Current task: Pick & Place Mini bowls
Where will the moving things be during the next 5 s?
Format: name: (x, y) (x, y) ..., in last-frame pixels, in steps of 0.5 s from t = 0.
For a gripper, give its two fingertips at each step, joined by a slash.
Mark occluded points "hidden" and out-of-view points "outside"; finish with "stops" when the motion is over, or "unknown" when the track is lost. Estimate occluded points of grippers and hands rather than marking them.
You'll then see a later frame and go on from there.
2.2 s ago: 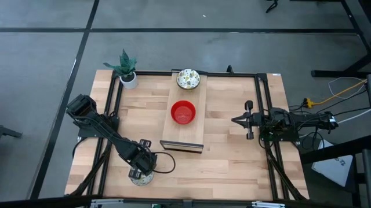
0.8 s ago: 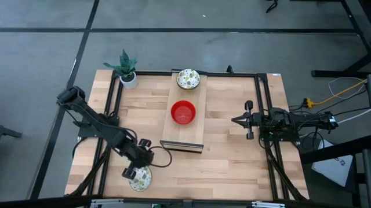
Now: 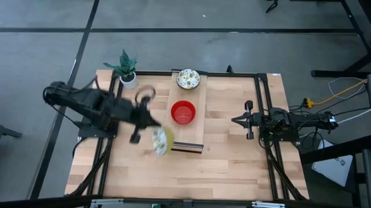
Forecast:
terrazzo-patterned mini bowl: (162, 141) (175, 79) (183, 63) (188, 64) (187, 72) (186, 76) (186, 77) stops
robot's left gripper: (161, 126)/(161, 126) (166, 68)/(166, 68) (175, 57)/(175, 57) (181, 59)/(181, 59) (179, 67)/(179, 68) (177, 73)/(177, 73) (179, 72)/(179, 72) (179, 73)/(180, 74) (181, 72)/(182, 72) (182, 64)/(183, 65) (184, 69)/(184, 69)

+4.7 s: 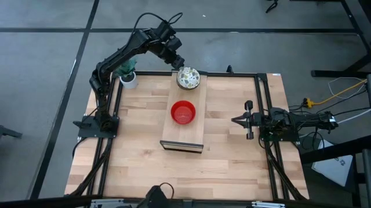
robot's left gripper: (182, 65)/(183, 66) (185, 69)/(185, 69) (191, 66)/(191, 66) (187, 66)/(187, 66) (184, 69)/(184, 69) (183, 68)/(183, 68) (185, 69)/(185, 69) (184, 68)/(184, 69) (183, 72)/(183, 72) stops

